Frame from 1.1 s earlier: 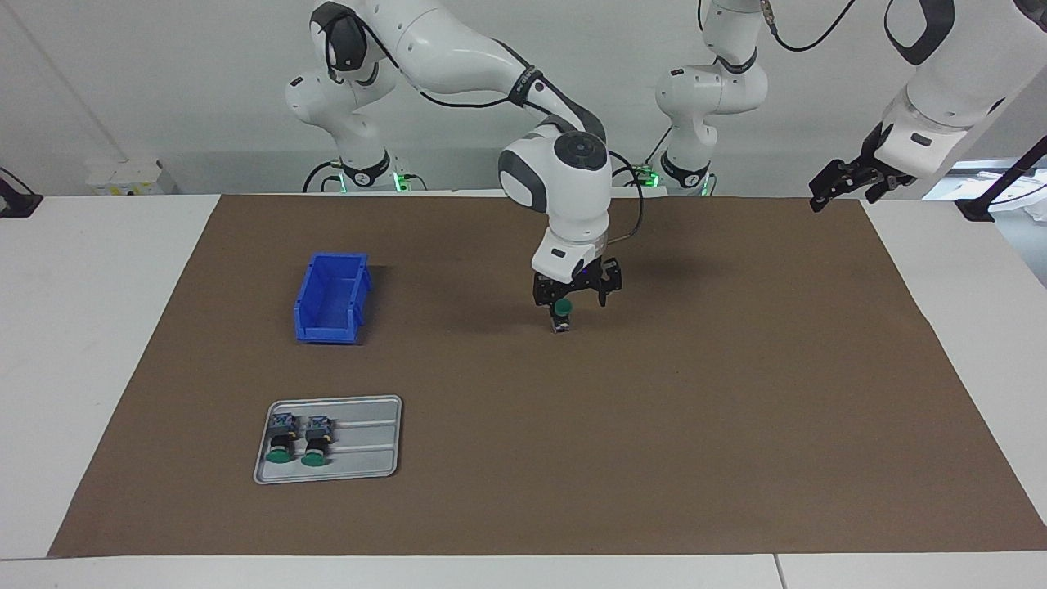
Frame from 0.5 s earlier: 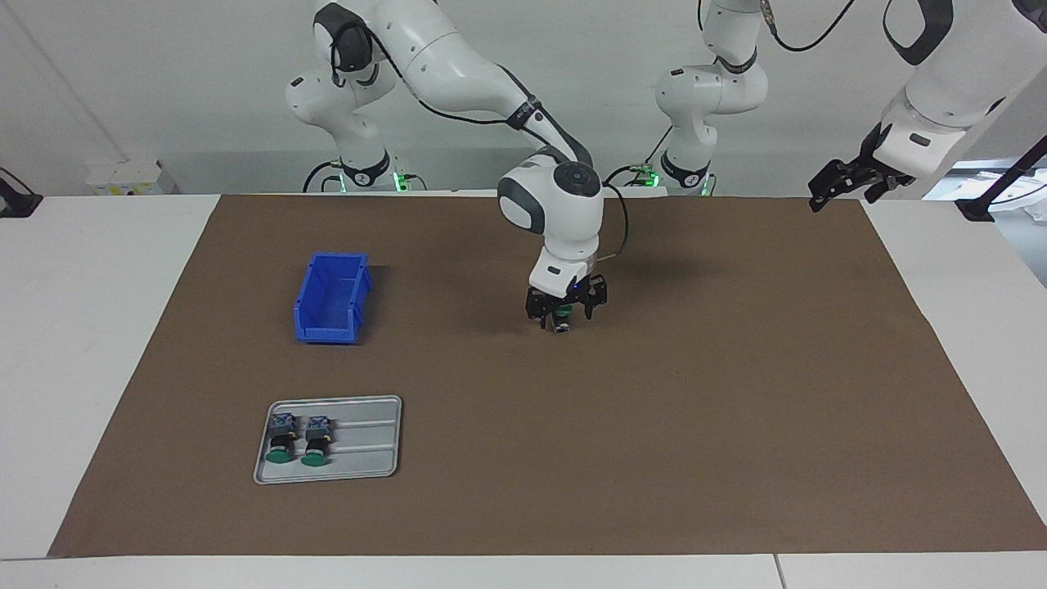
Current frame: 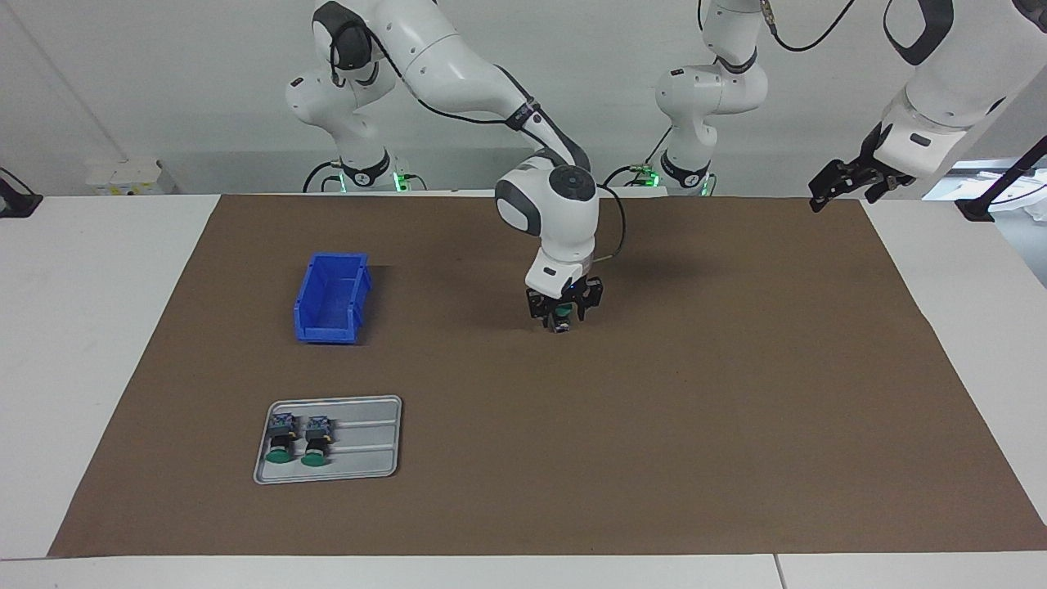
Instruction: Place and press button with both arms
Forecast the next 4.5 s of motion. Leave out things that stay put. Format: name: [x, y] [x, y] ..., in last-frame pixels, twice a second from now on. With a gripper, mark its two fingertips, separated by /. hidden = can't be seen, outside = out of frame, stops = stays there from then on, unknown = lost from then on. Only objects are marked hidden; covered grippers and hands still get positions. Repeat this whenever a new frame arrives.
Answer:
green push button: [561, 317] [533, 317] [475, 311] [331, 284] [324, 292] [327, 300] [329, 308] stops
robot's right gripper: [545, 325]/[578, 320] [548, 316]/[564, 314] [460, 317]/[479, 314] [324, 284]/[343, 282] [318, 295]/[335, 292] [322, 306]/[338, 303] [321, 307]/[343, 304] [306, 295]/[341, 290] [235, 225]/[293, 217] unknown

